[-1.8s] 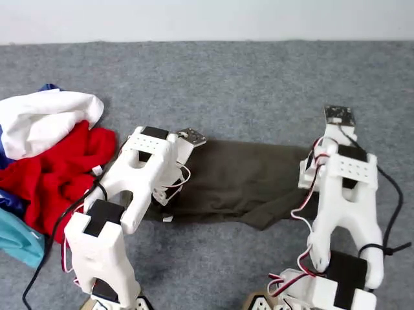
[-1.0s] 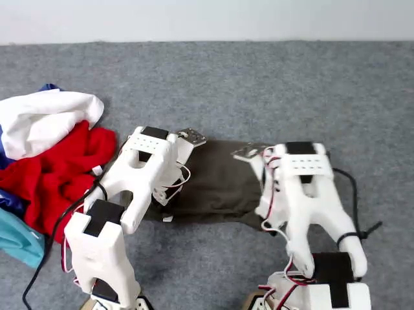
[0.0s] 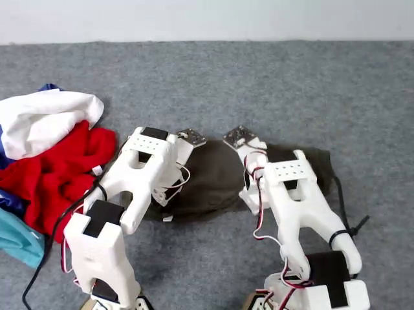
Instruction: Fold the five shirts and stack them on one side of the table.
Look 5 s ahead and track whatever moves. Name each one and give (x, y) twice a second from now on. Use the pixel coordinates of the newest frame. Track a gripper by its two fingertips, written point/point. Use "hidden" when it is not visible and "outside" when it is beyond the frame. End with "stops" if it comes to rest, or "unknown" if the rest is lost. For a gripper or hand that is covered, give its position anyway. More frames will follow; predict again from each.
left gripper: (155, 208)/(162, 211) (155, 208)/(162, 211) (155, 209)/(162, 211) (155, 209)/(161, 212) (155, 210)/(161, 212) (156, 205)/(162, 207) (144, 173)/(151, 175) (129, 186)/(141, 189) (124, 189)/(139, 192) (125, 185)/(141, 187) (121, 181)/(135, 184)
right gripper: (260, 214)/(267, 211) (258, 204)/(264, 201) (257, 200)/(263, 198) (258, 206)/(265, 204) (260, 212)/(267, 210) (281, 206)/(288, 204) (294, 211)/(300, 209) (292, 214)/(299, 212) stops

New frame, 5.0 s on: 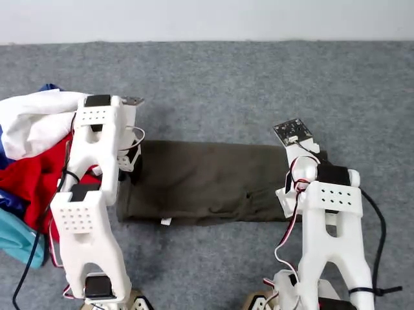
dark olive shirt: (224, 183) (224, 183) (223, 182) (213, 180) (203, 178) (205, 177) (223, 178) (241, 179) (245, 179) stops
left gripper: (121, 181)/(135, 184) (122, 185)/(137, 189) (125, 186)/(133, 189) (115, 174)/(121, 175) (104, 161)/(110, 161) (121, 157)/(127, 157) (179, 165)/(185, 167) (238, 173)/(243, 177) (259, 173)/(264, 178) (268, 178)/(273, 183) (270, 172)/(279, 178)
right gripper: (292, 215)/(298, 213) (292, 215)/(298, 213) (292, 215)/(298, 213) (292, 215)/(298, 213) (292, 215)/(298, 213) (297, 216)/(304, 215) (311, 218)/(318, 218) (325, 220)/(332, 222) (325, 220)/(332, 222) (325, 220)/(332, 222) (329, 221)/(336, 223)

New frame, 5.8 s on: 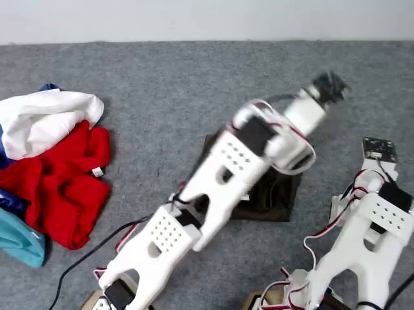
left gripper: (272, 158)/(287, 168) (232, 147)/(244, 152) (241, 171)/(248, 175) (257, 181)/(264, 185) (265, 178)/(272, 181) (228, 185)/(235, 189) (224, 197)/(231, 201) (213, 173)/(220, 177) (165, 137)/(173, 139) (160, 136)/(168, 138) (160, 136)/(168, 138)
right gripper: (337, 223)/(344, 225) (337, 223)/(344, 225) (337, 223)/(344, 225) (337, 223)/(344, 225) (337, 223)/(344, 225) (337, 223)/(344, 225) (337, 223)/(344, 225) (321, 211)/(328, 212) (282, 181)/(289, 179) (256, 181)/(263, 178) (270, 173)/(277, 171)

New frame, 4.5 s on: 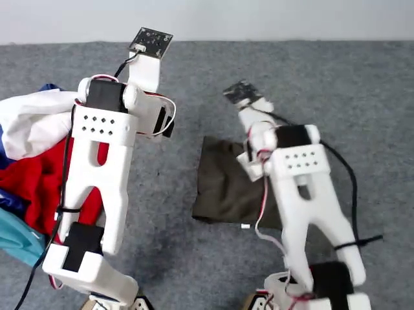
dark olive shirt: (247, 184) (248, 184) (250, 184) (250, 183) (250, 183) (248, 182) (253, 174) (289, 147) (336, 145) (353, 162) (370, 178)
left gripper: (160, 136)/(168, 138) (160, 136)/(168, 138) (160, 136)/(168, 138) (160, 138)/(168, 140) (160, 143)/(167, 145) (159, 148)/(167, 150) (159, 152)/(167, 154) stops
right gripper: (256, 181)/(263, 178) (270, 173)/(277, 171) (285, 162)/(292, 161) (290, 166)/(301, 165) (287, 186)/(303, 186) (278, 184)/(289, 183) (278, 177)/(285, 176) (314, 154)/(321, 156) (356, 160)/(362, 165) (369, 178)/(375, 183) (383, 197)/(387, 202)

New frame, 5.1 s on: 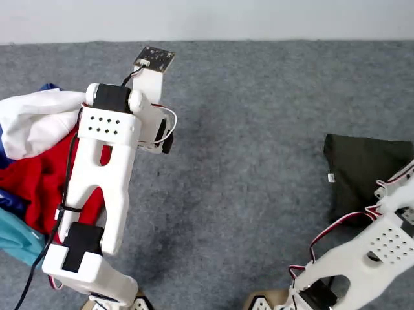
left gripper: (159, 152)/(167, 154) (159, 152)/(167, 154) (159, 152)/(167, 154) (159, 152)/(167, 154) (157, 161)/(165, 163) (155, 196)/(163, 198) (157, 210)/(164, 212) stops
right gripper: (386, 200)/(390, 205) (396, 198)/(404, 209) (401, 209)/(408, 220) (403, 214)/(411, 225) (396, 211)/(404, 221) (364, 207)/(374, 214) (341, 214)/(352, 218) (335, 193)/(346, 195) (329, 181)/(340, 184) (324, 186)/(335, 189) (327, 182)/(338, 185)

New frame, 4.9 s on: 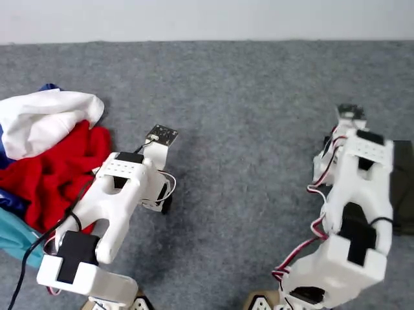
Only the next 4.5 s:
white shirt: (45, 121) (45, 121) (45, 121) (45, 121) (45, 121) (45, 121) (46, 121) (67, 128) (119, 144) (170, 160)
left gripper: (157, 212)/(164, 214) (157, 212)/(164, 214) (157, 212)/(164, 214) (119, 203)/(128, 201) (71, 186)/(85, 180) (32, 158)/(55, 146) (23, 149)/(42, 137) (56, 149)/(67, 145) (111, 149)/(121, 148) (167, 149)/(174, 152)
right gripper: (322, 189)/(333, 192) (316, 203)/(327, 205) (308, 207)/(319, 208) (310, 212)/(320, 213) (312, 218)/(323, 218) (312, 218)/(323, 218) (312, 218)/(323, 218) (313, 219)/(324, 218) (315, 220)/(326, 219) (317, 221)/(328, 221)

